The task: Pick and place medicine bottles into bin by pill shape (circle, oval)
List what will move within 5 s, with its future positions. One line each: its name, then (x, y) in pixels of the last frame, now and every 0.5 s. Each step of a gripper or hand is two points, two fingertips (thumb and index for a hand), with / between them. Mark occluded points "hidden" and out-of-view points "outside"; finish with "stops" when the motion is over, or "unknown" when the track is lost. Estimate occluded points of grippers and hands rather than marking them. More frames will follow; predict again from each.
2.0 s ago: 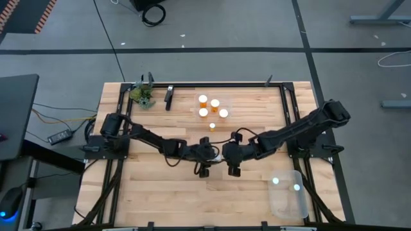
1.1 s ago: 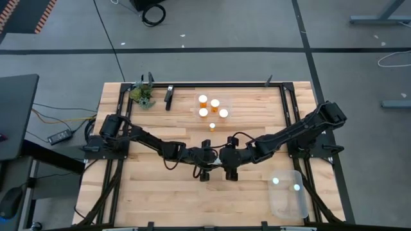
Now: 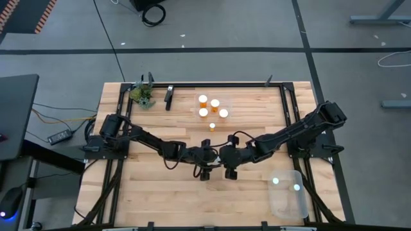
small pale bottle with white cap: (217, 162) (233, 175) (251, 186) (270, 188) (279, 190) (279, 192) (277, 189) (275, 191) stops
robot's right gripper: (219, 162)/(219, 156) (230, 175)/(231, 169) (248, 192)/(250, 186) (268, 192)/(271, 186) (279, 191)/(282, 186) (276, 193)/(280, 189) (274, 190)/(277, 185) (273, 192)/(276, 187) (271, 191)/(274, 186) (273, 193)/(276, 187) (273, 194)/(278, 187)

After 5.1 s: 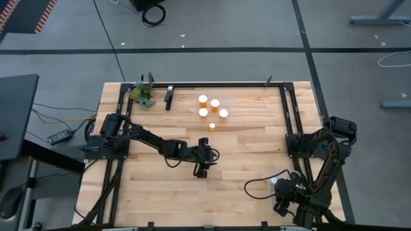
small orange bottle with white cap: (213, 127) (213, 127) (213, 127) (213, 127) (213, 127) (213, 127) (213, 127) (213, 132) (217, 147) (218, 152) hidden
robot's left gripper: (217, 156)/(217, 163) (217, 156)/(217, 163) (217, 156)/(217, 163) (209, 147)/(210, 154) (208, 137)/(209, 144) (209, 126)/(211, 133) (211, 125)/(214, 134) (212, 130)/(214, 133) (216, 146)/(216, 150) (219, 154)/(219, 158) (221, 155)/(221, 160)
robot's right gripper: (274, 194)/(278, 187) (274, 196)/(279, 188) (273, 191)/(278, 184) (261, 182)/(265, 173) (250, 163)/(253, 155) (241, 151)/(243, 143) (239, 149)/(241, 141) (238, 149)/(240, 141) (231, 153)/(232, 145) (222, 158)/(223, 149) (221, 161)/(222, 149)

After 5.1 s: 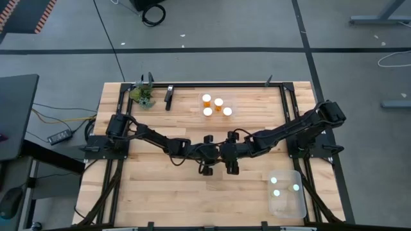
small orange bottle with white cap: hidden hidden hidden hidden hidden (271, 197) (282, 193) (284, 185) (281, 182) stops
robot's right gripper: (221, 161)/(222, 149) (222, 159)/(223, 150) (222, 157)/(223, 151) (232, 167)/(232, 161) (249, 189)/(250, 182) (271, 201)/(272, 194) (285, 197)/(287, 191) (281, 183)/(284, 179) stops

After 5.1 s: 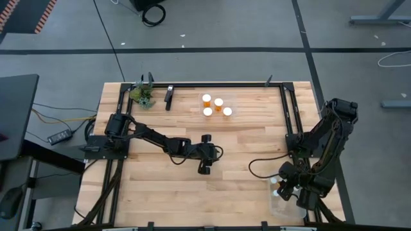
robot's left gripper: (219, 152)/(219, 159) (219, 150)/(218, 157) (210, 150)/(209, 157) (200, 147)/(200, 152) (192, 140)/(192, 145) (183, 138)/(183, 143) (172, 133)/(173, 138) (163, 134)/(163, 138) (159, 145)/(159, 147) stops
robot's right gripper: (279, 182)/(284, 175) (271, 175)/(275, 167) (257, 160)/(258, 154) (254, 147)/(254, 144) (251, 140)/(251, 138) (250, 136)/(250, 135) (252, 135)/(252, 133) (253, 128)/(254, 127) stops

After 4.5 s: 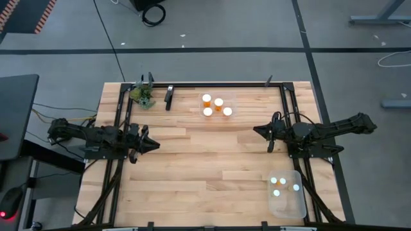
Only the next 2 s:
human hand: outside outside outside (0, 215)/(4, 204) (0, 200)/(8, 191)

